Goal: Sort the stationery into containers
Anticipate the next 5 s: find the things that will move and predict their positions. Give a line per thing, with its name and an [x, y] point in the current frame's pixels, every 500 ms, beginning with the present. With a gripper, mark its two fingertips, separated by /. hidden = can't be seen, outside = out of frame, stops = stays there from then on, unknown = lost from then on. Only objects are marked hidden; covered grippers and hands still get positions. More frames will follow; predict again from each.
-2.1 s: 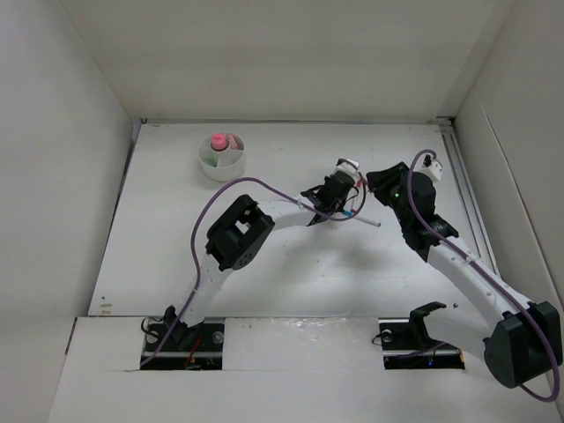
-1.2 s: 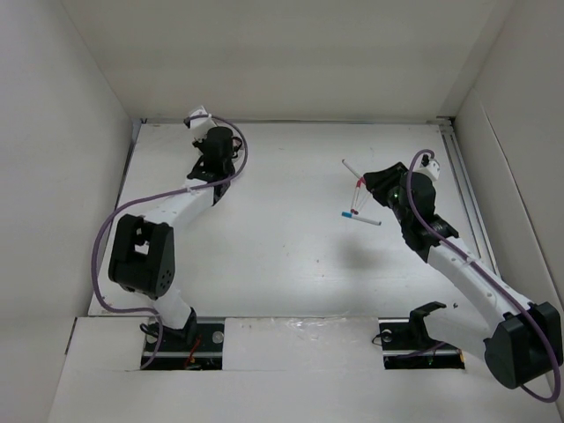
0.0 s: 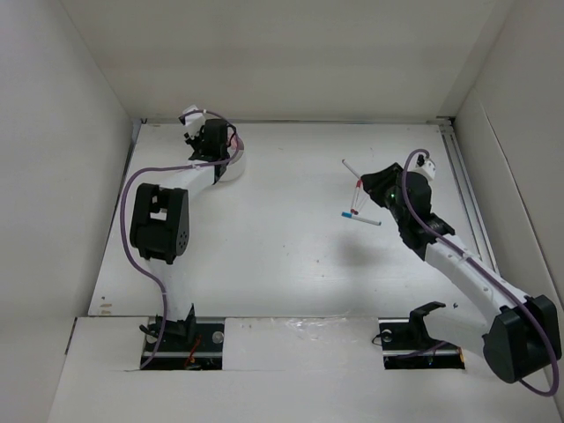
pink-capped white marker: [354, 173] [354, 173] [354, 173] [354, 173] [354, 173] [353, 173] [347, 175] [337, 179] [330, 165] [282, 149] [239, 142]
red-capped white marker: [356, 197] [356, 197] [356, 197] [356, 197] [356, 197] [355, 197] [348, 200] [336, 206] stops
left gripper: [207, 154]/[214, 156] [230, 157]/[242, 162] [284, 163]/[295, 172] [289, 198]/[301, 209] [285, 206]/[296, 213] [275, 208]/[287, 214] [274, 208]/[285, 214] [274, 208]/[285, 214] [268, 206]/[281, 211] [246, 196]/[267, 200] [221, 188]/[241, 192]
right gripper: [361, 177]/[366, 189] [362, 180]/[366, 192] [367, 184]/[368, 195] [352, 173]/[366, 181] [339, 162]/[363, 169] [337, 162]/[355, 165] [336, 164]/[346, 165] [332, 167]/[338, 167] [327, 152]/[333, 153] [281, 137]/[287, 140] [240, 134]/[245, 137]

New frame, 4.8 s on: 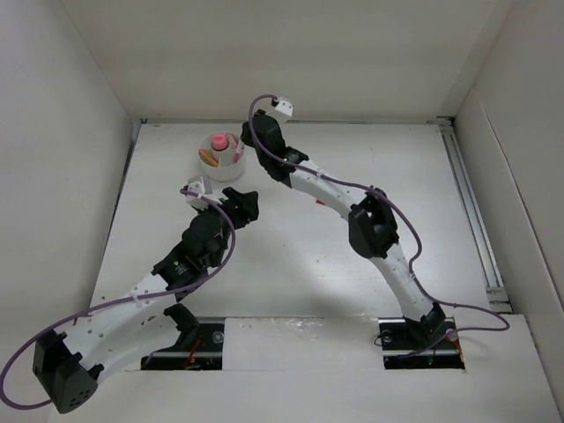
pink-capped white marker: [241, 146] [235, 134] [230, 145] [234, 154] [234, 158] stops
left gripper: [229, 188]/[257, 193] [208, 189]/[213, 191] [220, 191]/[225, 195] [222, 192]/[227, 196] [230, 191]/[235, 194] [224, 184]/[253, 186] [205, 176]/[240, 183] [190, 178]/[229, 181] [188, 182]/[229, 181] [185, 184]/[228, 181] [185, 186]/[228, 182]
right gripper: [241, 137]/[247, 141] [238, 127]/[243, 131] [232, 137]/[237, 141] [232, 151]/[239, 154] [233, 128]/[246, 136] [302, 144]/[316, 156] [352, 165]/[364, 179] [367, 181]/[380, 196] [365, 185]/[377, 196] [367, 186]/[375, 194] [369, 188]/[375, 192]

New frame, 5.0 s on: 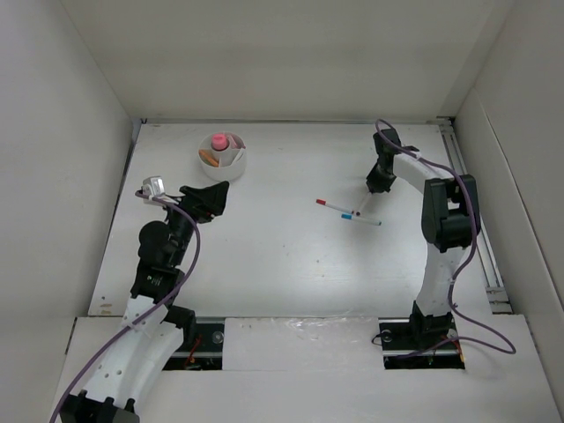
purple-capped white marker: [366, 201] [369, 196] [336, 170] [282, 151] hidden hidden hidden [237, 156] stops
left gripper: [185, 186]/[228, 182] [185, 186]/[228, 182] [187, 187]/[230, 184] [181, 194]/[223, 186] [177, 198]/[219, 187] [177, 197]/[219, 187] [178, 197]/[220, 188] [178, 197]/[220, 188] [182, 195]/[223, 188] stops
right gripper: [368, 189]/[375, 192] [374, 183]/[379, 186] [340, 155]/[346, 159] [284, 141]/[289, 145] [251, 140]/[256, 144] [243, 145]/[249, 150] [235, 151]/[242, 155] [251, 136]/[260, 144] [295, 175]/[310, 181] [316, 201]/[332, 202] [316, 200]/[328, 201]

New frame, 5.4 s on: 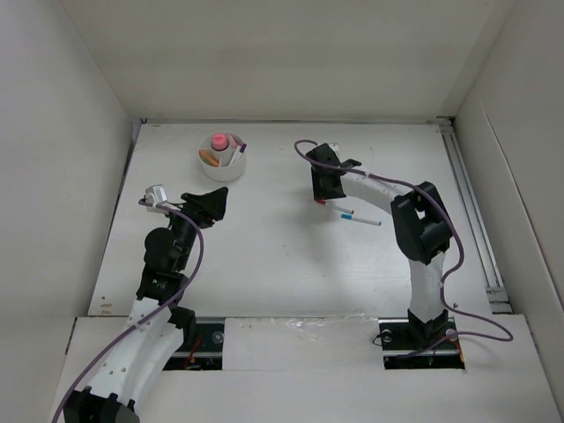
right gripper: [316, 200]/[325, 200] [316, 201]/[323, 201] [316, 202]/[322, 202] [314, 196]/[324, 196] [311, 191]/[327, 191] [308, 201]/[322, 200] [308, 200]/[319, 198] [319, 191]/[327, 191] [328, 182]/[337, 185] [326, 183]/[337, 185] [323, 181]/[330, 182]

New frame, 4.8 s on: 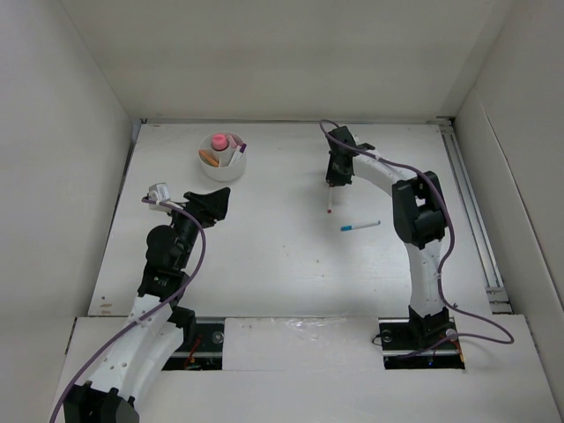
red-capped white marker: [330, 197] [320, 200] [318, 201] [319, 201] [320, 201] [300, 173] [263, 141] [239, 147] [236, 147] [237, 155] [238, 157]
right gripper: [328, 184]/[334, 185] [305, 168]/[313, 171] [302, 172]/[317, 175] [306, 183]/[324, 186] [312, 190]/[325, 192] [297, 161]/[304, 165] [264, 128]/[269, 136] [239, 142]/[244, 147] [234, 146]/[240, 150] [234, 147]/[244, 152] [267, 152]/[279, 161]

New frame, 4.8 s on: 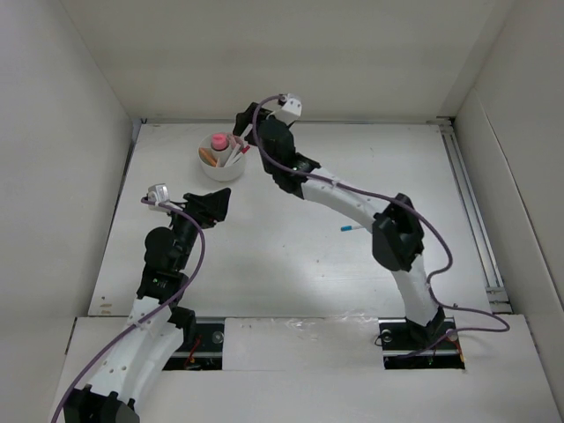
blue-capped white marker: [360, 226] [360, 226] [360, 226] [360, 225] [360, 225] [360, 226] hidden hidden hidden [323, 223] [323, 223]
left gripper: [188, 194]/[230, 189] [195, 192]/[238, 192] [200, 191]/[242, 193] [202, 191]/[243, 194] [197, 192]/[240, 192] stops
right gripper: [234, 134]/[248, 142] [316, 179]/[328, 192] [358, 201]/[373, 223] [363, 205]/[378, 227] [356, 214]/[370, 231] [344, 229]/[356, 237] [342, 233]/[357, 250] [331, 236]/[342, 243] [306, 235]/[323, 242] [313, 207]/[342, 226] [313, 207]/[333, 219]

